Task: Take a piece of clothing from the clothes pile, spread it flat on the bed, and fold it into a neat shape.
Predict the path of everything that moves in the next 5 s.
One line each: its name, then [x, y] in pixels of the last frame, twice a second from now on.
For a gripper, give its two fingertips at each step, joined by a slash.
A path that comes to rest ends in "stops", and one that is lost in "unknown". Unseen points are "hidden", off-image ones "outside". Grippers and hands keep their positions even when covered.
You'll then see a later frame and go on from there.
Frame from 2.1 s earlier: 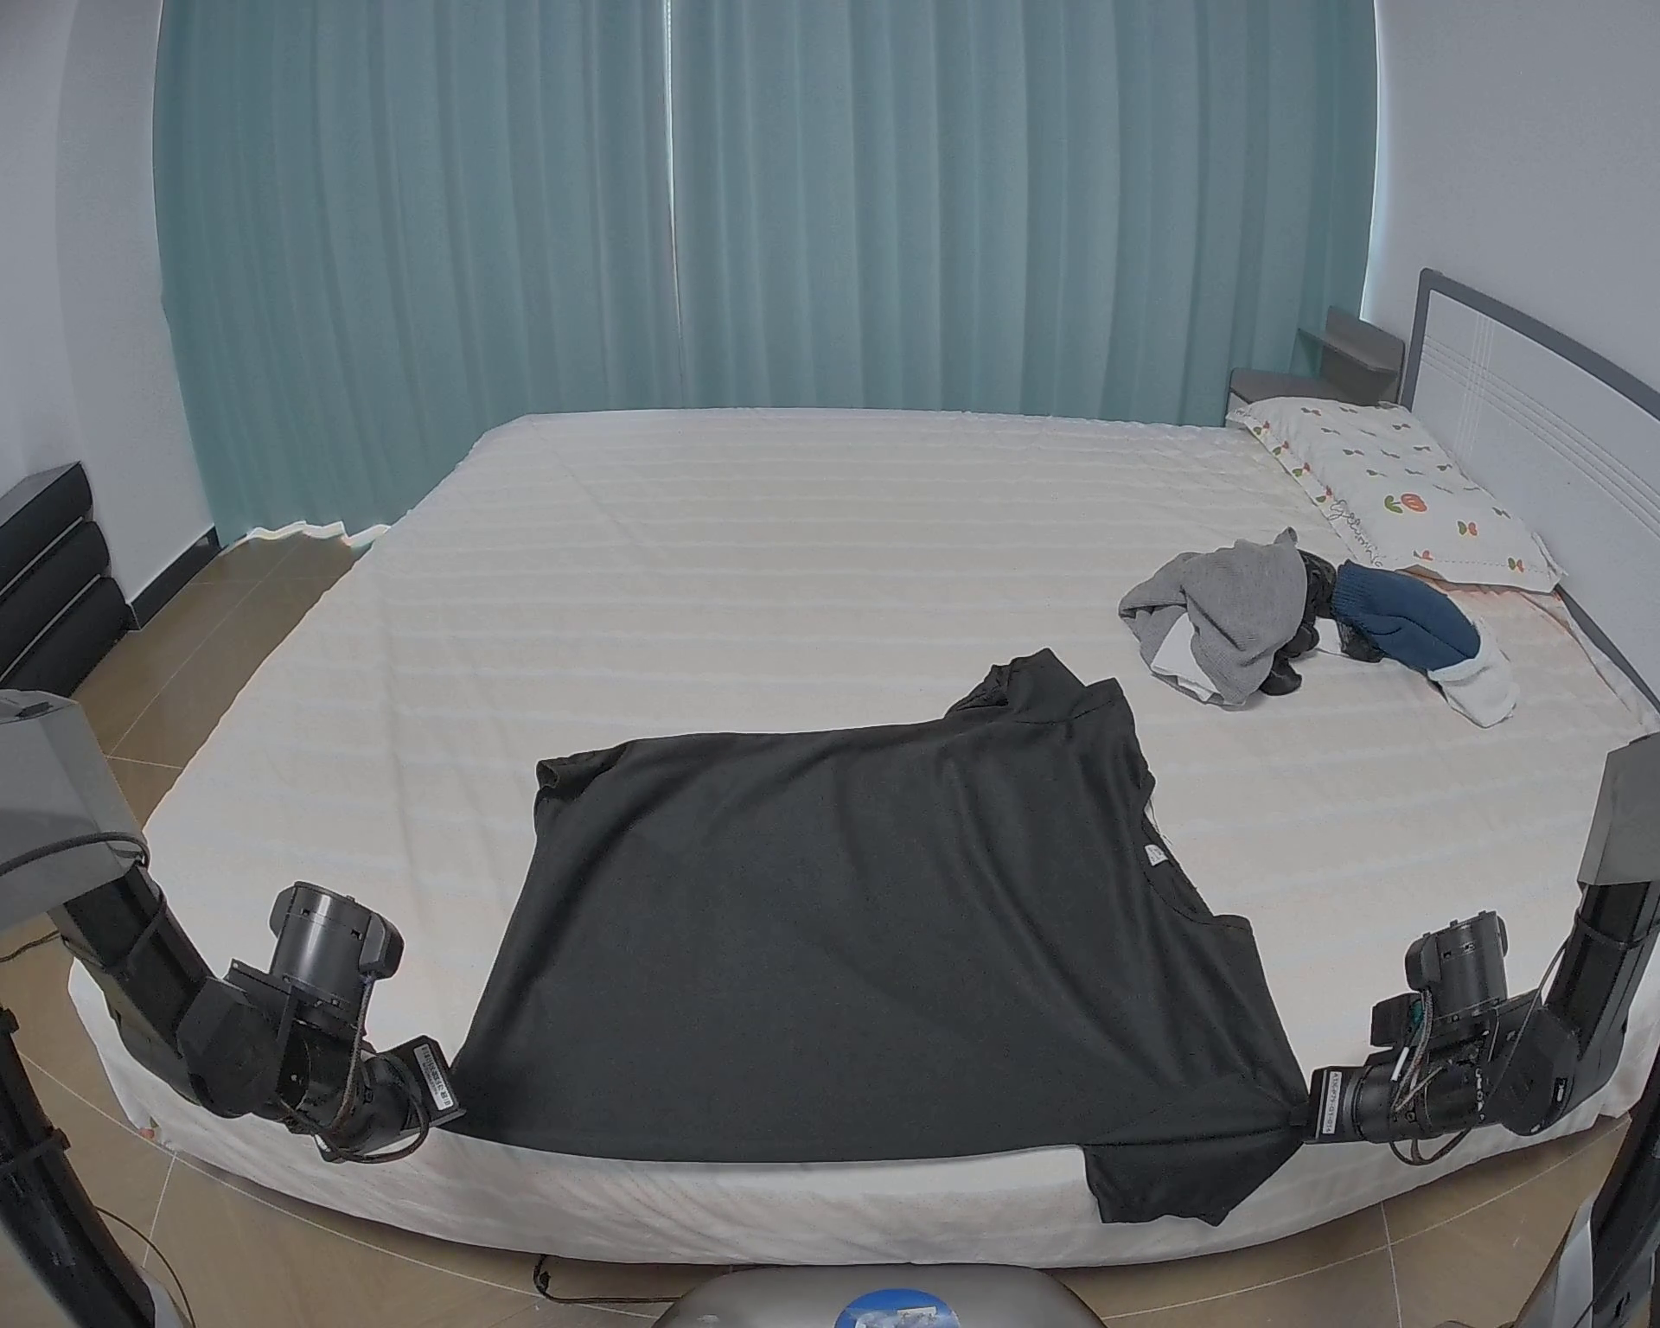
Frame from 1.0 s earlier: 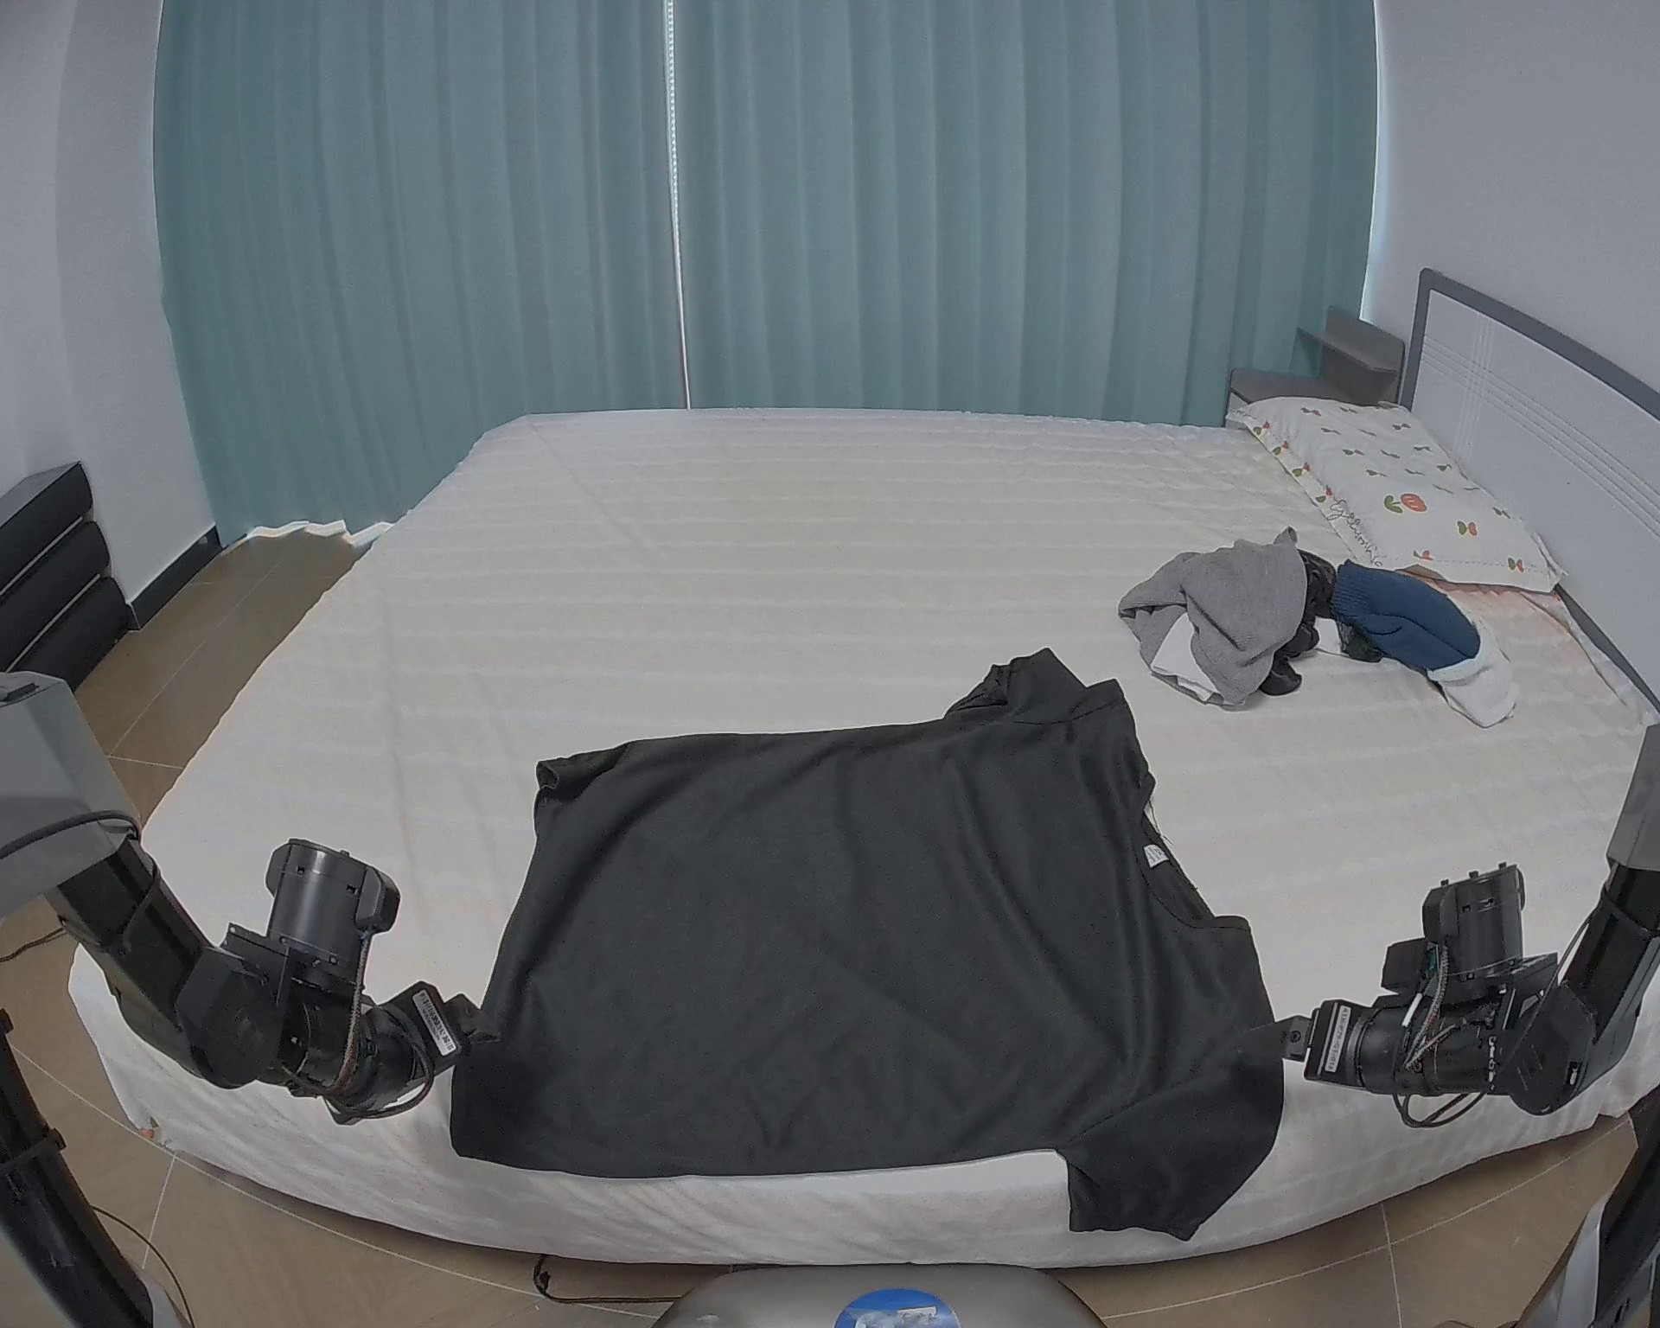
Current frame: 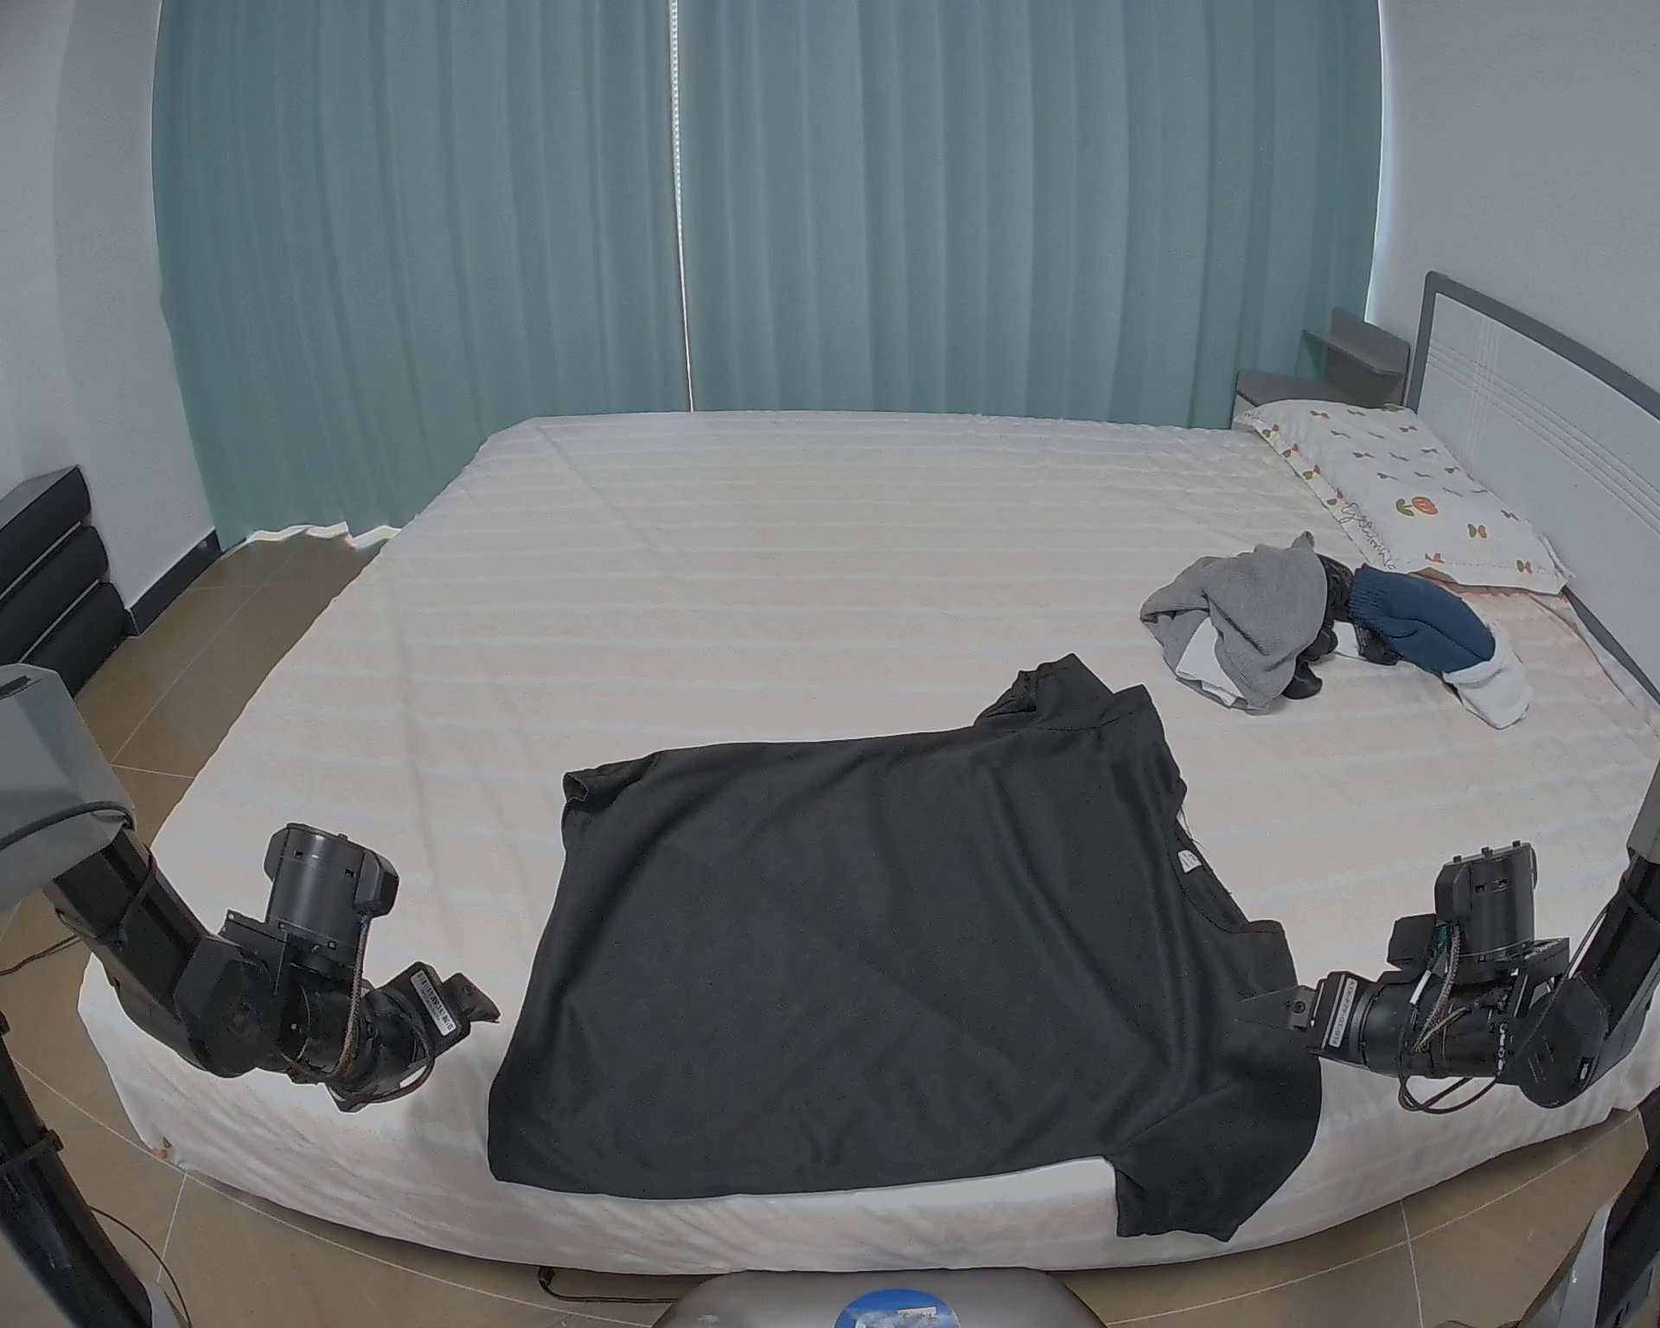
black T-shirt: [913, 962] [918, 1022] [918, 1022] [918, 1022] [918, 1022] [911, 1018] stops
robot's left gripper: [396, 1078]/[491, 1013] [428, 1050]/[516, 971] [477, 926]/[557, 841] [511, 867]/[581, 788] [539, 862]/[590, 806] [543, 798]/[547, 794] [533, 747]/[537, 743] [528, 735]/[533, 732] [500, 776]/[574, 726] [490, 800]/[564, 728] [502, 787]/[571, 707]
robot's right gripper: [1245, 998]/[1328, 1027] [1241, 1003]/[1324, 1031] [1232, 1004]/[1314, 1035] [1226, 1003]/[1307, 1037] [1232, 997]/[1312, 1033] [1231, 1003]/[1310, 1038] [1232, 1004]/[1310, 1040] [1231, 1005]/[1310, 1041] [1240, 980]/[1316, 1020] [1242, 855]/[1307, 914] [1186, 761]/[1250, 820]

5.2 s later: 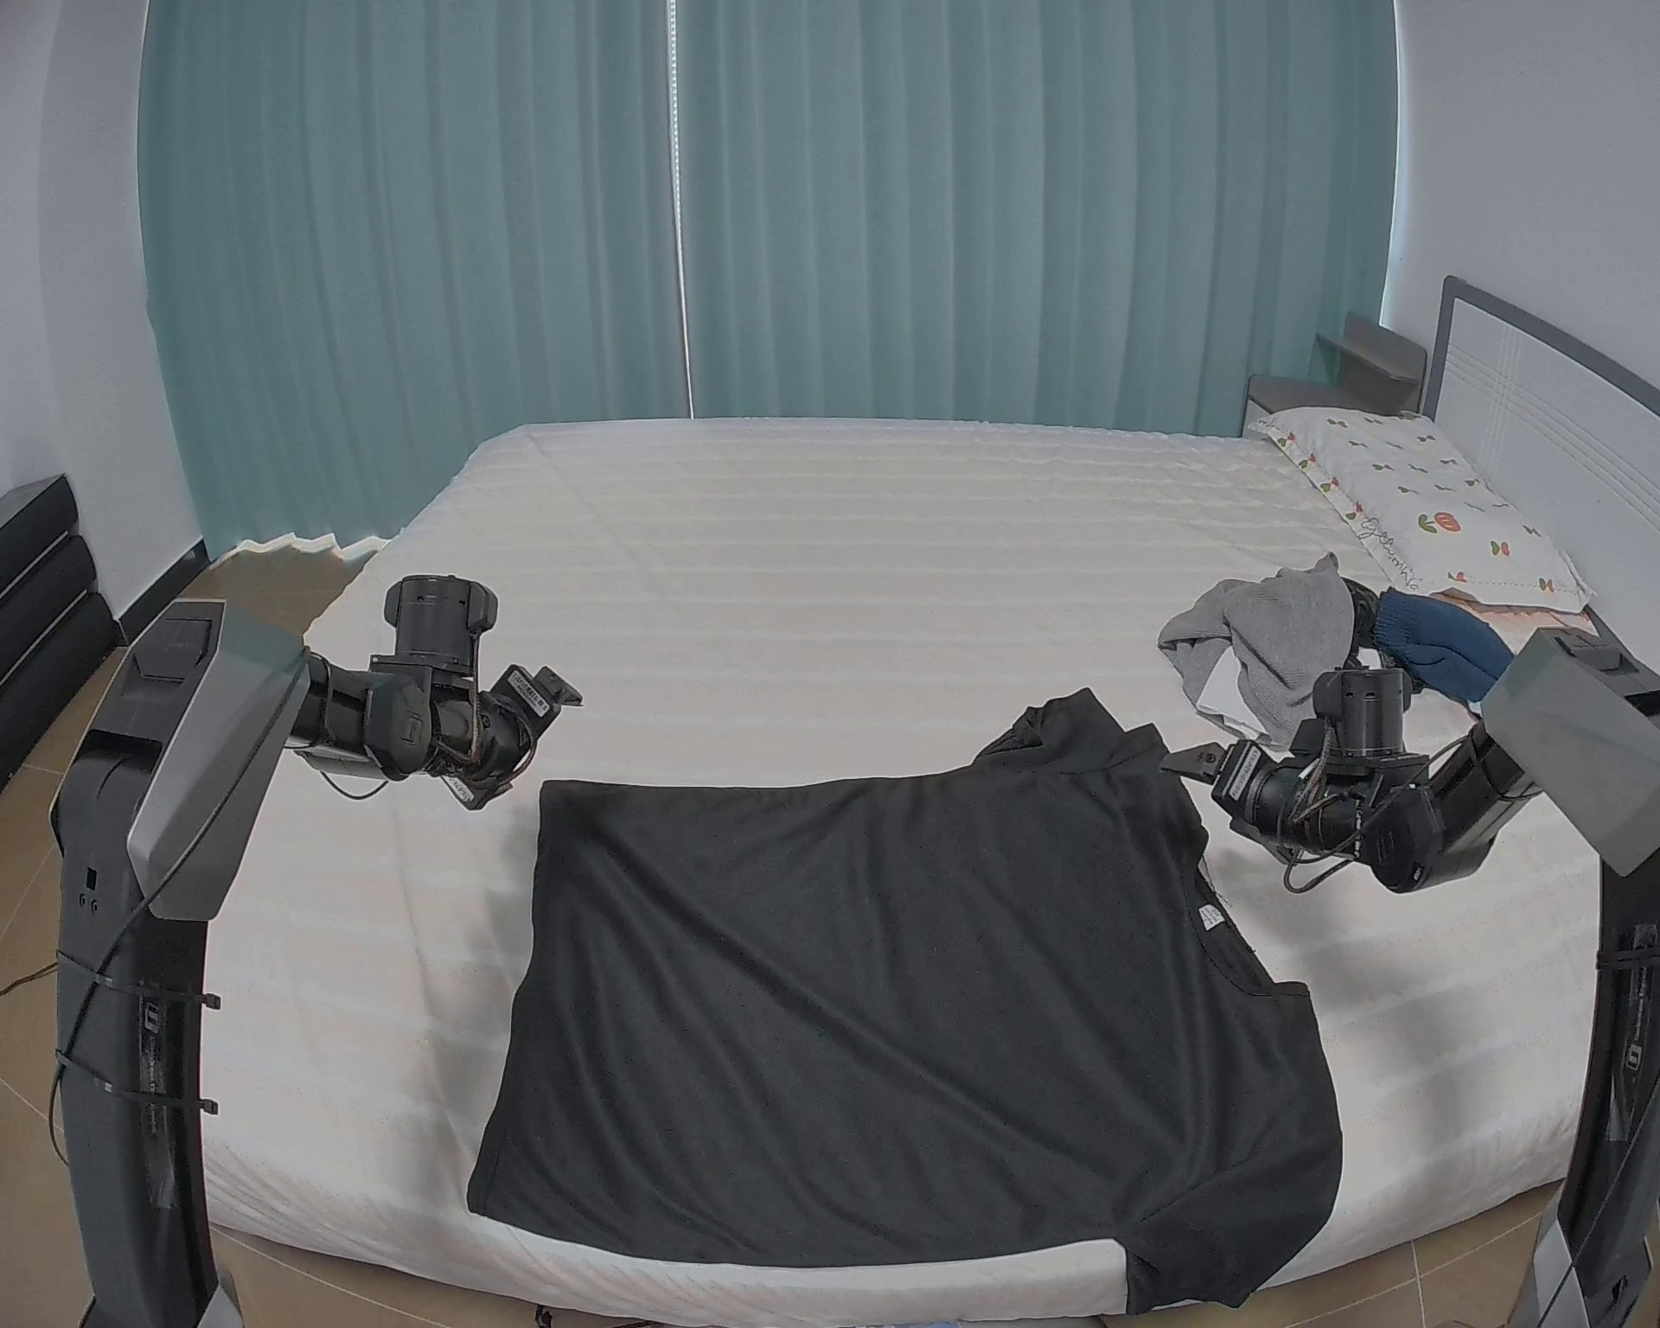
black T-shirt: [908, 1009] [908, 1009] [908, 1009] [905, 1001] [890, 986] [877, 983] [877, 983] [877, 983] [877, 962] [882, 955] [878, 970]
robot's left gripper: [507, 781]/[572, 702] [519, 794]/[582, 718] [558, 798]/[581, 772] [534, 747]/[538, 744] [498, 720]/[502, 717] [477, 710]/[481, 707] [479, 715]/[483, 712] [482, 719]/[486, 716] [486, 705]/[490, 701] [505, 712]/[509, 709] [489, 766]/[561, 719]
robot's right gripper: [1166, 757]/[1231, 815] [1146, 755]/[1211, 811] [1145, 750]/[1211, 807] [1142, 738]/[1205, 794] [1119, 723]/[1182, 776] [1093, 712]/[1157, 762] [1084, 721]/[1146, 768] [1124, 733]/[1128, 736] [1166, 681]/[1169, 684] [1171, 673]/[1174, 676] [1128, 685]/[1189, 725]

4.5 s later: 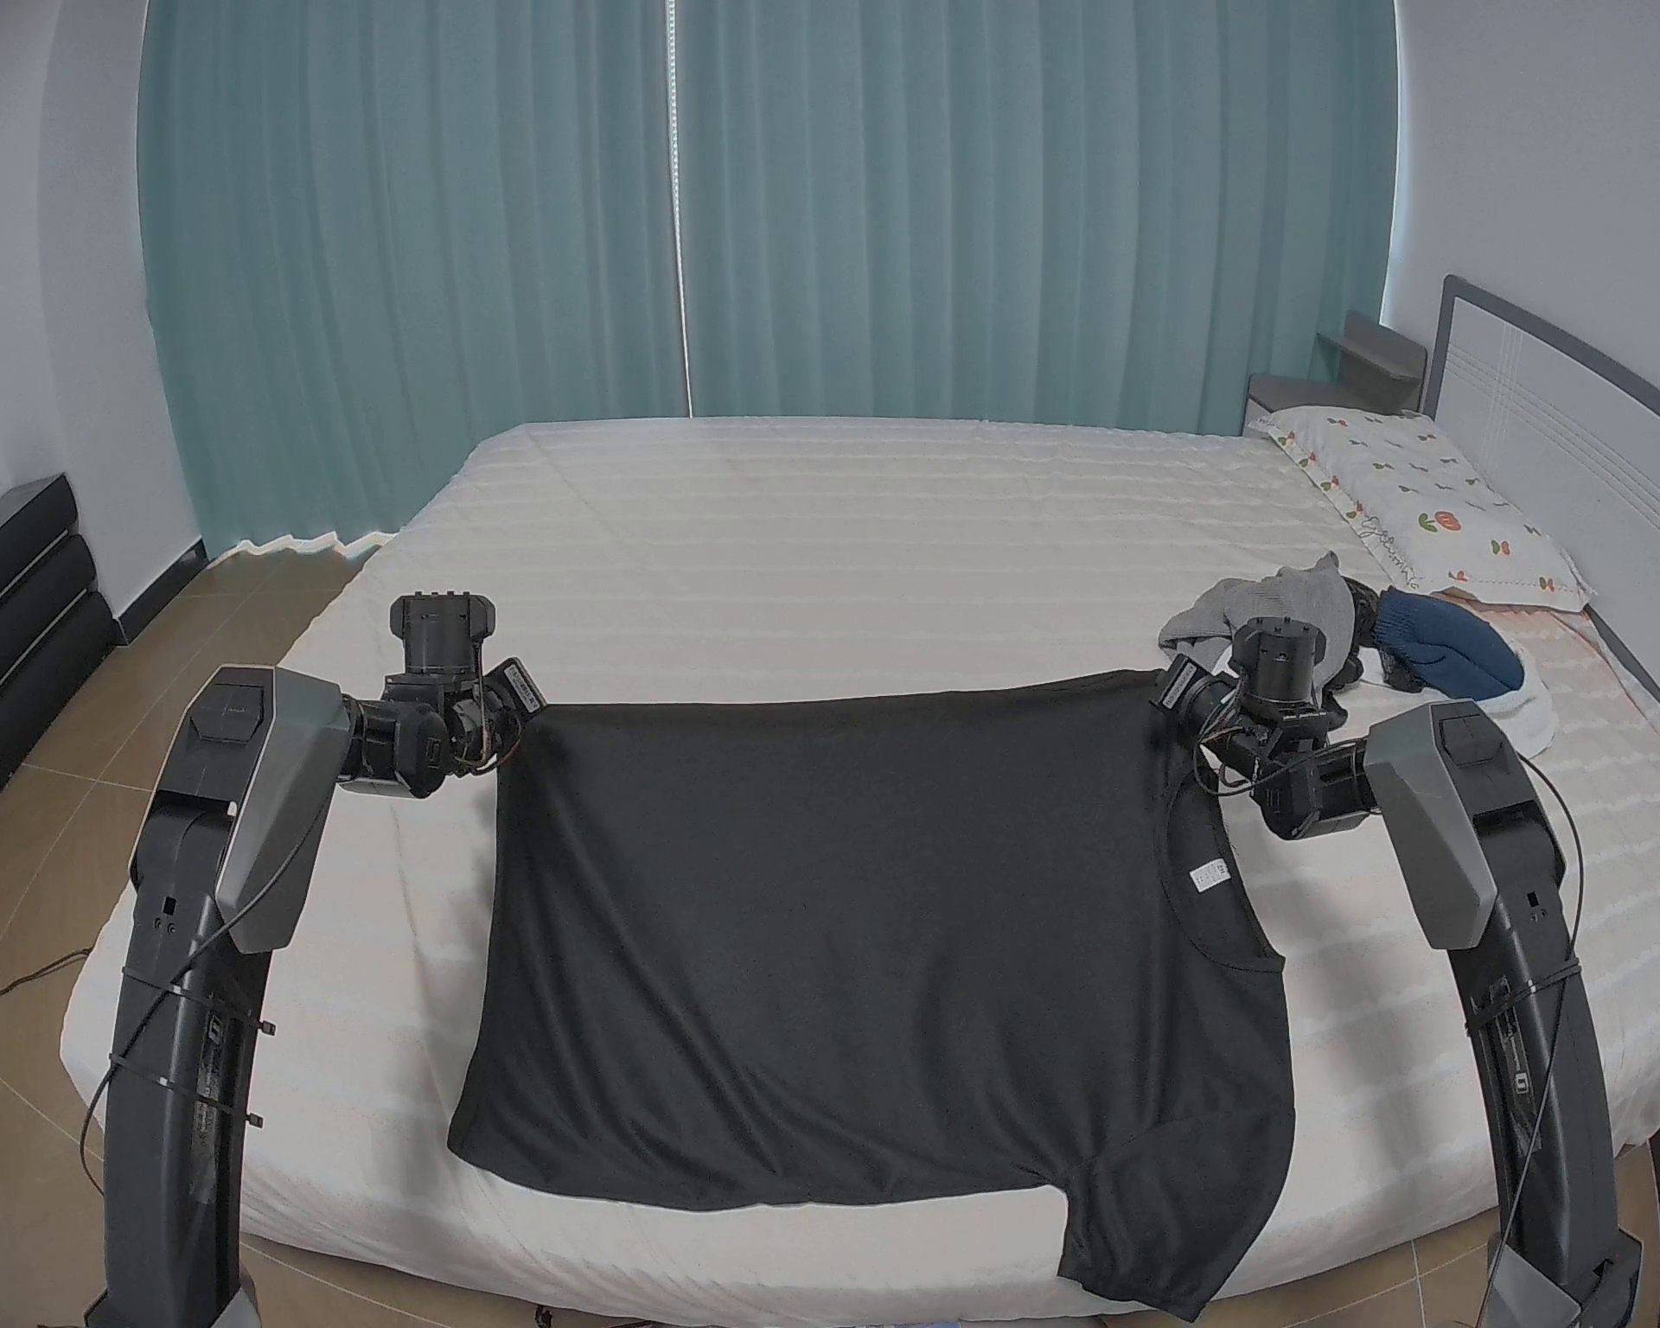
black T-shirt: [882, 955] [878, 970] [877, 973] [877, 973] [877, 970] [887, 918] [868, 918] [849, 918] stops
robot's left gripper: [505, 712]/[509, 709] [489, 766]/[561, 719] [463, 763]/[542, 707] [434, 853]/[516, 783] [449, 1005]/[530, 922] [460, 1048]/[540, 962] [465, 1058]/[543, 970] [431, 1088]/[514, 1008] [407, 1074]/[477, 991] [438, 1056]/[443, 1052] [402, 1088]/[407, 1084]
robot's right gripper: [1171, 673]/[1174, 676] [1128, 685]/[1189, 725] [1165, 701]/[1231, 749] [1217, 788]/[1280, 853] [1259, 887]/[1316, 950] [1260, 937]/[1318, 997] [1250, 945]/[1309, 1004] [1231, 968]/[1292, 1025] [1226, 977]/[1287, 1035] [1221, 990]/[1284, 1046] [1179, 1061]/[1251, 1104]

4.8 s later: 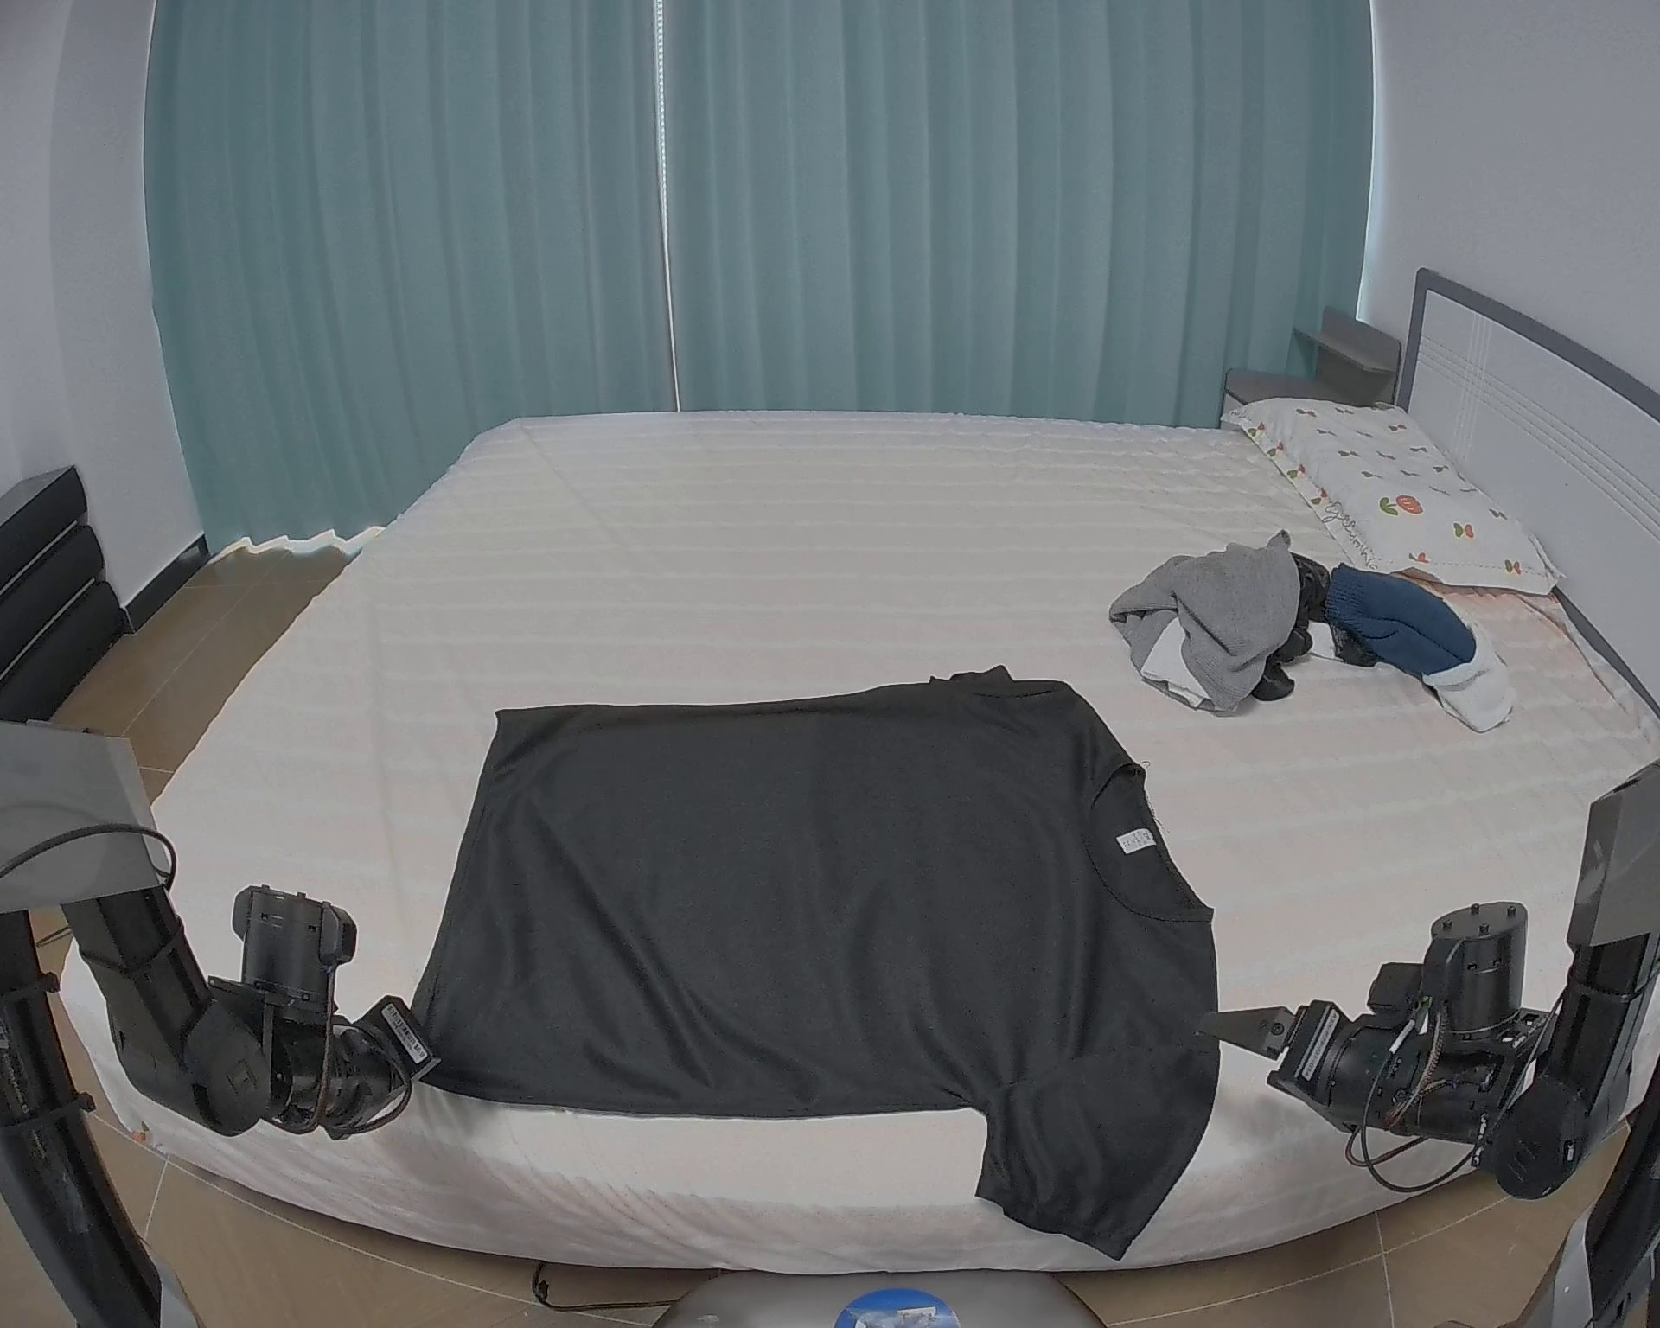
black T-shirt: [840, 918] [839, 918] [839, 918] [838, 918] [841, 920] [843, 921] [851, 947] [861, 967] [864, 991] [846, 1009] [830, 1009]
robot's left gripper: [413, 1074]/[419, 1070] [384, 1085]/[390, 1081] [385, 1079]/[390, 1075] [386, 1079]/[391, 1075] [388, 1083]/[393, 1079] [386, 1087]/[392, 1083] [382, 1110]/[388, 1107] [393, 1142]/[400, 1140] [376, 1168]/[383, 1167] [364, 1203]/[371, 1203] [355, 1215]/[362, 1215]
robot's right gripper: [1204, 1021]/[1270, 1073] [1159, 1081]/[1239, 1109] [1142, 1113]/[1227, 1127] [1132, 1092]/[1213, 1109] [1198, 1111]/[1202, 1112] [1226, 1126]/[1231, 1127] [1261, 1161]/[1266, 1160] [1282, 1187]/[1288, 1186] [1297, 1211]/[1303, 1209] [1313, 1228]/[1318, 1226] [1322, 1234]/[1327, 1232]

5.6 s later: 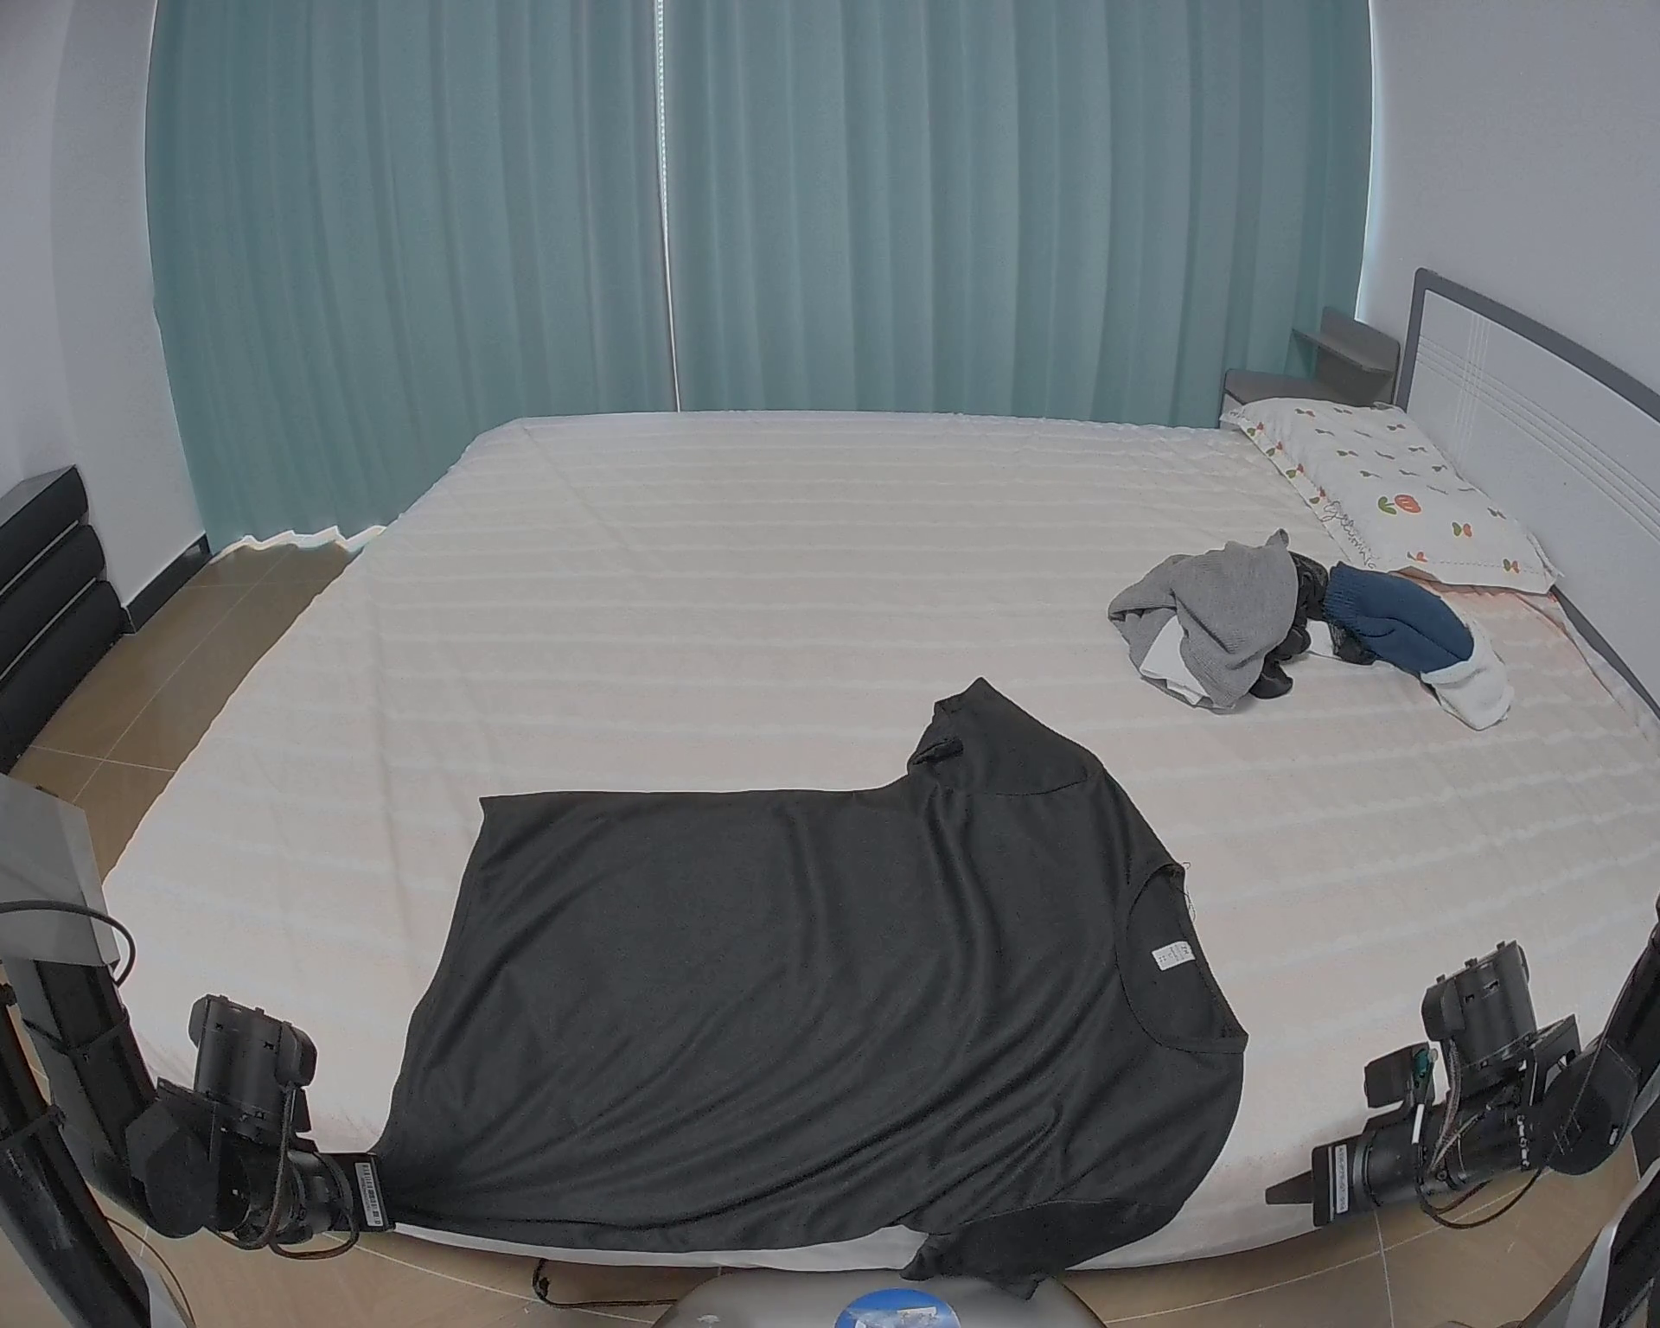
black T-shirt: [830, 1009] [830, 1009] [830, 1009] [835, 988] [837, 973] [834, 967] [833, 965] [833, 965] [833, 965] [840, 980] [850, 999]
robot's left gripper: [356, 1194]/[364, 1194] [358, 1194]/[365, 1194] [358, 1191]/[365, 1191] [363, 1169]/[370, 1168] [374, 1140]/[380, 1138] [387, 1142]/[393, 1140] [384, 1136]/[391, 1134] [381, 1129]/[387, 1127] [380, 1129]/[387, 1127] [373, 1120]/[379, 1119] [354, 1120]/[360, 1118]
robot's right gripper: [1261, 1175]/[1286, 1169] [1176, 1086]/[1261, 1100] [1175, 1065]/[1207, 1072] [1204, 995]/[1208, 997] [1179, 886]/[1183, 888] [1146, 890]/[1217, 922] [1163, 1045]/[1234, 1063] [1112, 1103]/[1190, 1111] [1165, 1100]/[1170, 1101] [1237, 1123]/[1241, 1123] [1274, 1195]/[1278, 1195]

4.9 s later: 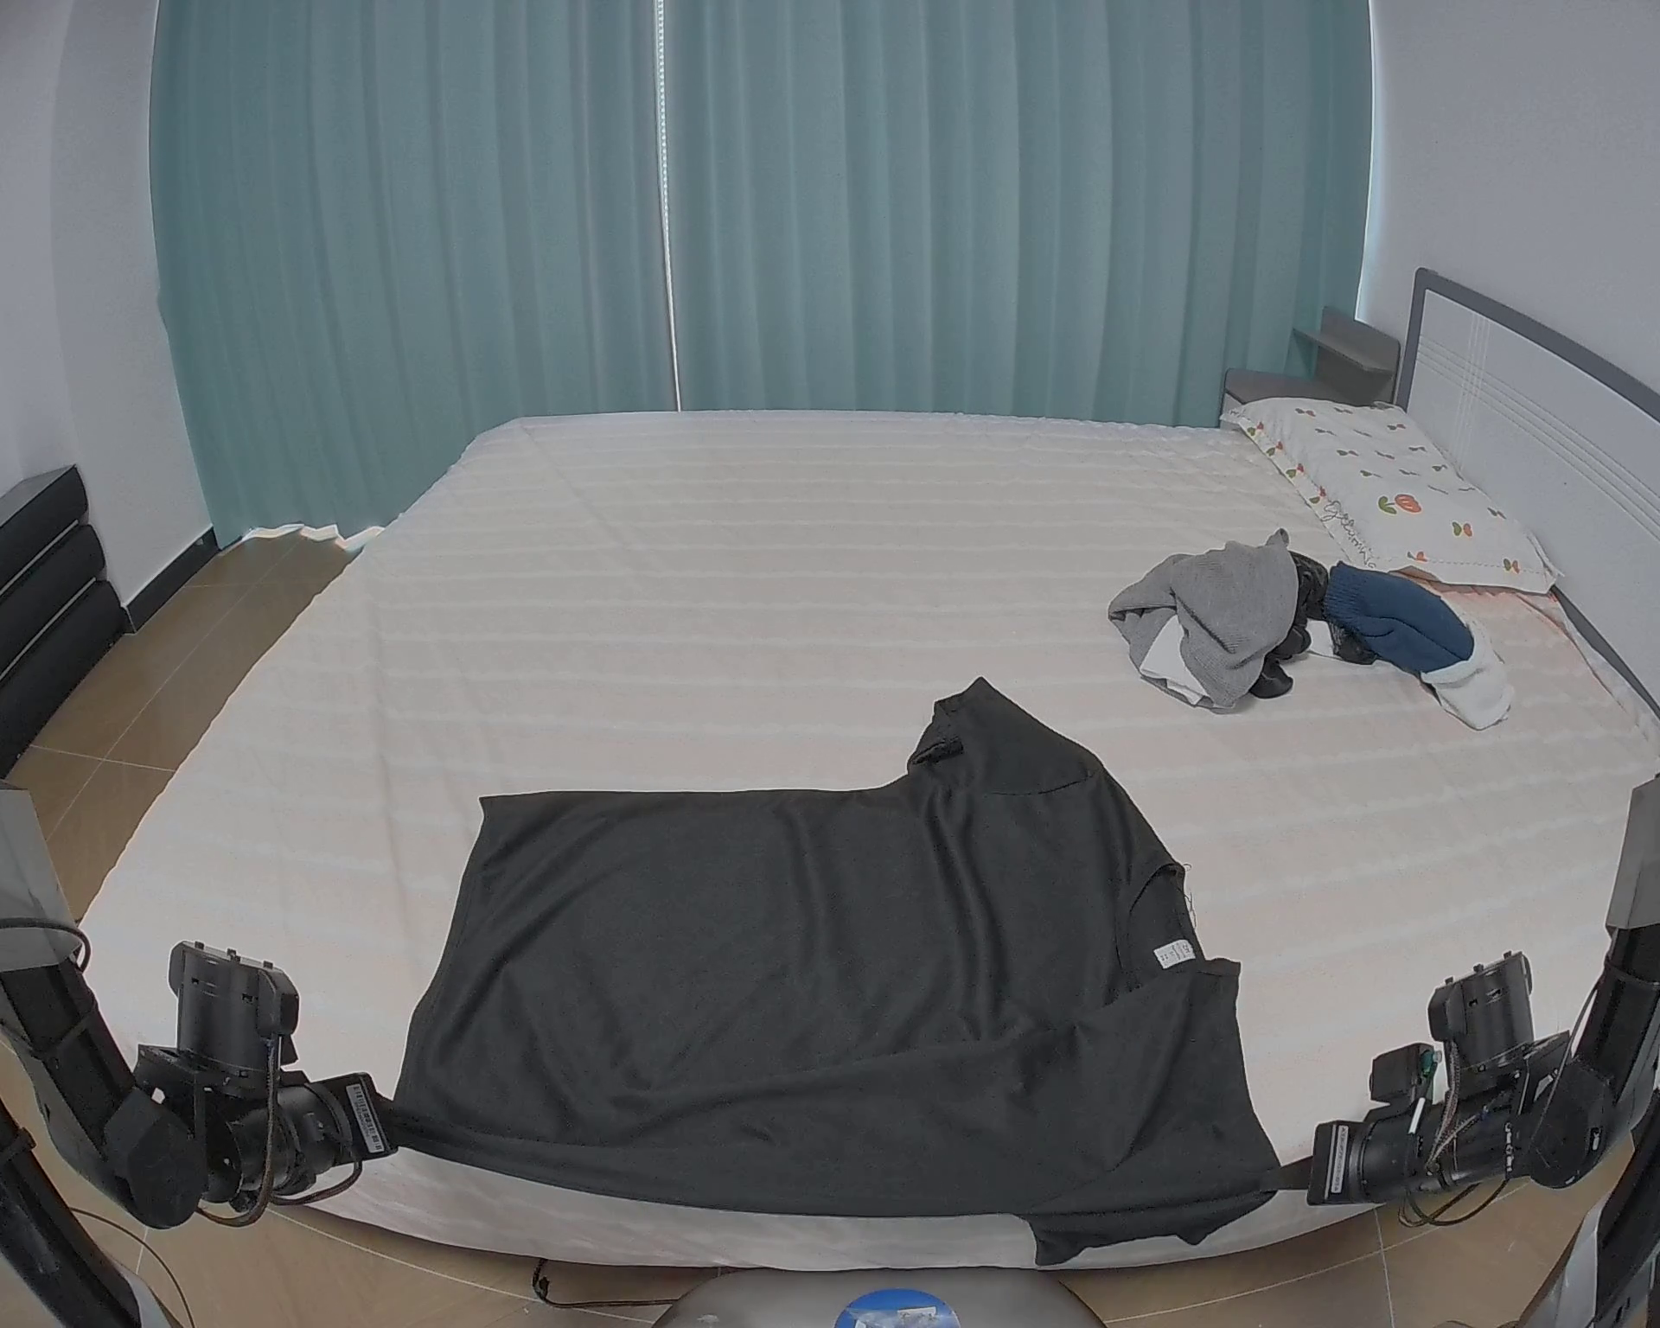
black T-shirt: [848, 996] [858, 1011] [863, 1021] [859, 1027] [855, 1019] [850, 986] [847, 967] stops
robot's left gripper: [357, 1115]/[364, 1114] [337, 1129]/[344, 1128] [339, 1138]/[346, 1138] [354, 1182]/[362, 1183] [356, 1154]/[363, 1155] [353, 1050]/[361, 1050] [373, 1009]/[380, 1009] [403, 986]/[410, 985] [413, 995]/[443, 990] [370, 1005]/[472, 973] [362, 1012]/[436, 934]
robot's right gripper: [1269, 1177]/[1273, 1177] [1278, 1238]/[1283, 1236] [1292, 1232]/[1297, 1230] [1301, 1233]/[1306, 1232] [1298, 1197]/[1303, 1196] [1292, 1062]/[1297, 1061] [1255, 991]/[1260, 991] [1231, 965]/[1235, 966] [1196, 961]/[1264, 980] [1200, 930]/[1276, 981] [1225, 937]/[1280, 1016]

